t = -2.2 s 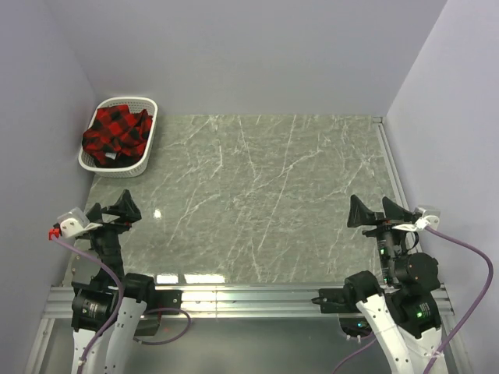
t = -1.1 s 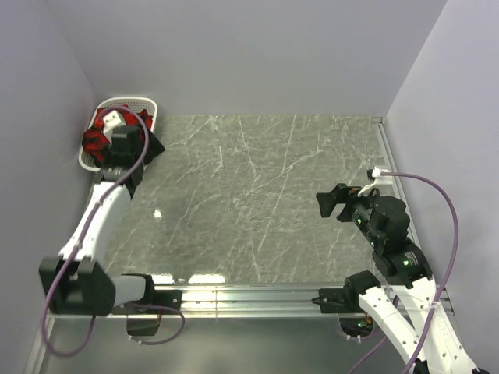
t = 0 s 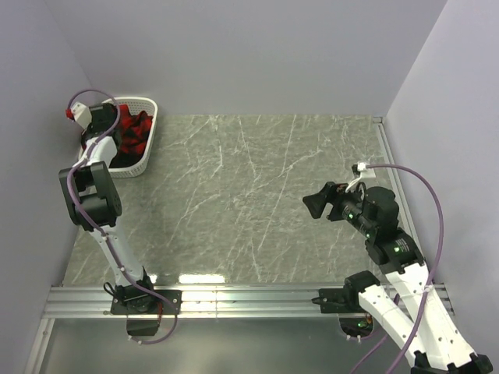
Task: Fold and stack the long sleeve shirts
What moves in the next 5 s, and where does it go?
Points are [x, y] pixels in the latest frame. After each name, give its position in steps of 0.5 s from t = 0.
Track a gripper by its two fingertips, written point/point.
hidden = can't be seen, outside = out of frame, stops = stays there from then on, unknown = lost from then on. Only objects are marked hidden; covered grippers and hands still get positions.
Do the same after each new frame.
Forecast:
red and black plaid shirt: [119, 136] [137, 92] [197, 118] [245, 182] [251, 192] [251, 192] [249, 189] [247, 185] [253, 154] [255, 127] [250, 110]
robot's left gripper: [108, 137]/[108, 136] [104, 70]/[105, 70] [181, 47]/[189, 45] [187, 169]/[208, 165] [193, 197]/[212, 186] [198, 195]/[213, 182] [206, 191]/[213, 184] [199, 171]/[199, 171] [201, 126]/[201, 126] [192, 70]/[192, 70] [171, 55]/[171, 55]
robot's right gripper: [304, 198]/[324, 196] [306, 196]/[326, 194] [314, 193]/[336, 192] [306, 191]/[328, 191] [287, 199]/[307, 203] [284, 203]/[301, 205] [291, 201]/[297, 202] [307, 191]/[307, 191] [318, 155]/[318, 155] [334, 96]/[334, 96] [349, 88]/[349, 88]

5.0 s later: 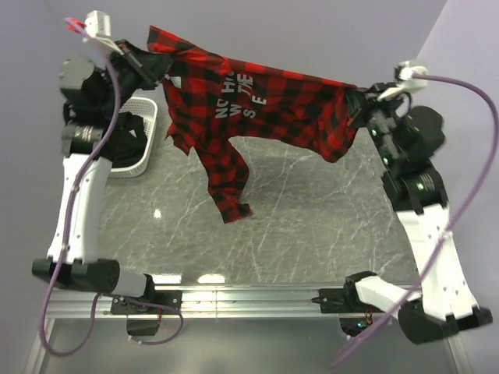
red and black plaid shirt: [249, 109] [251, 114] [251, 102] [248, 95] [246, 139] [243, 183] [242, 203] stops
robot's left gripper: [169, 54]/[169, 54] [164, 47]/[164, 47] [169, 24]/[169, 24] [167, 73]/[167, 73] [171, 179]/[171, 179] [136, 205]/[156, 191] [151, 190]/[171, 176] [172, 169]/[190, 158] [180, 164]/[199, 159] [187, 167]/[200, 166] [195, 161]/[195, 161]
robot's right gripper: [351, 88]/[351, 88] [345, 81]/[345, 81] [336, 39]/[336, 39] [353, 93]/[353, 93] [312, 178]/[312, 178] [300, 225]/[314, 226] [313, 202]/[332, 211] [320, 196]/[337, 205] [317, 199]/[332, 207] [318, 203]/[329, 209] [324, 206]/[324, 206]

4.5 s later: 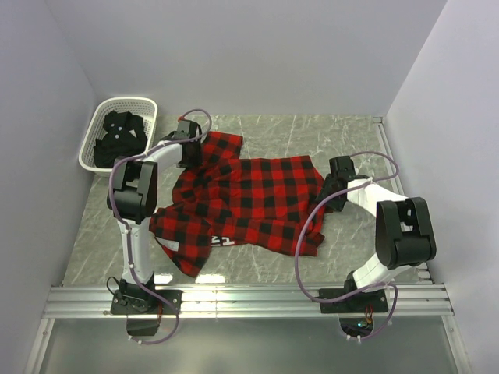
red and black plaid shirt: [242, 203] [243, 202] [247, 193] [248, 189] [249, 189] [248, 191] [247, 192] [247, 192] [250, 190] [253, 183] [254, 175]
robot's left gripper: [188, 167]/[198, 166] [196, 158]/[196, 158] [196, 144]/[196, 144] [191, 129]/[210, 127] [185, 161]/[206, 155] [182, 207]/[203, 201] [178, 211]/[201, 204] [188, 175]/[203, 170] [194, 178]/[204, 175] [197, 157]/[208, 153] [191, 150]/[212, 143]
robot's right gripper: [319, 203]/[328, 208] [325, 206]/[325, 206] [337, 209]/[337, 209] [335, 185]/[346, 192] [309, 157]/[320, 164] [285, 160]/[295, 169] [294, 154]/[303, 163] [283, 161]/[295, 165] [301, 196]/[309, 199] [318, 186]/[326, 192] [292, 172]/[306, 175]

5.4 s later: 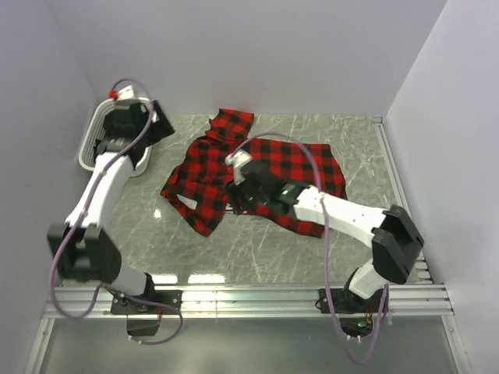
red and black plaid shirt: [253, 175] [253, 175] [253, 175] [251, 182] [249, 191] [246, 199] stops
robot's left gripper: [147, 138]/[172, 127] [127, 178]/[153, 165] [124, 178]/[150, 165] [124, 178]/[150, 165] [124, 178]/[150, 165] [141, 178]/[166, 167] [174, 182]/[197, 174] [181, 182]/[200, 173] [177, 174]/[199, 165] [180, 177]/[201, 169] [180, 177]/[201, 169]
robot's right gripper: [231, 204]/[244, 194] [198, 242]/[205, 228] [201, 234]/[202, 231] [199, 216]/[199, 216] [199, 230]/[199, 230] [221, 253]/[228, 233] [280, 212]/[299, 211] [302, 227]/[321, 232] [329, 211]/[341, 220] [331, 217]/[339, 225] [332, 209]/[341, 218]

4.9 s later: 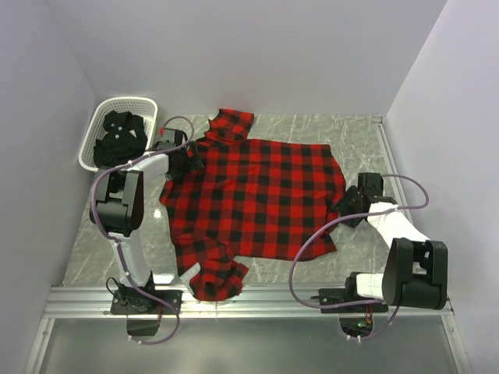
red and black plaid shirt: [247, 203] [247, 203] [247, 203] [249, 203] [249, 203] [243, 199] [241, 194] stops
robot's left gripper: [180, 177]/[201, 169] [180, 176]/[201, 168] [179, 176]/[200, 168] [178, 176]/[199, 168] [177, 176]/[199, 168] [170, 175]/[191, 165] [169, 171]/[188, 160] [170, 155]/[193, 145] [155, 177]/[180, 168] stops
robot's right gripper: [332, 211]/[341, 220] [329, 209]/[336, 216] [340, 206]/[340, 206] [353, 205]/[363, 216] [319, 193]/[331, 202] [302, 180]/[314, 191] [305, 160]/[317, 172] [329, 190]/[341, 202] [325, 218]/[332, 227] [337, 203]/[341, 207] [337, 227]/[340, 231]

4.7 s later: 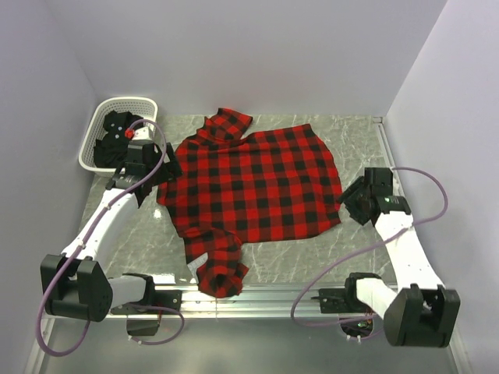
robot's left gripper: [154, 177]/[179, 168] [154, 177]/[179, 168] [154, 177]/[179, 168] [154, 178]/[180, 169] [155, 178]/[180, 169] [155, 178]/[180, 169] [154, 178]/[180, 169] [155, 179]/[180, 170] [158, 214]/[180, 201] [170, 228]/[183, 216] [180, 228]/[180, 228]
robot's right gripper: [339, 202]/[351, 214] [332, 234]/[335, 238] [327, 224]/[334, 233] [326, 218]/[334, 227] [323, 220]/[330, 224] [329, 224]/[329, 224] [337, 235]/[337, 235] [330, 228]/[345, 238] [303, 205]/[318, 212] [295, 202]/[309, 206] [297, 202]/[311, 207]

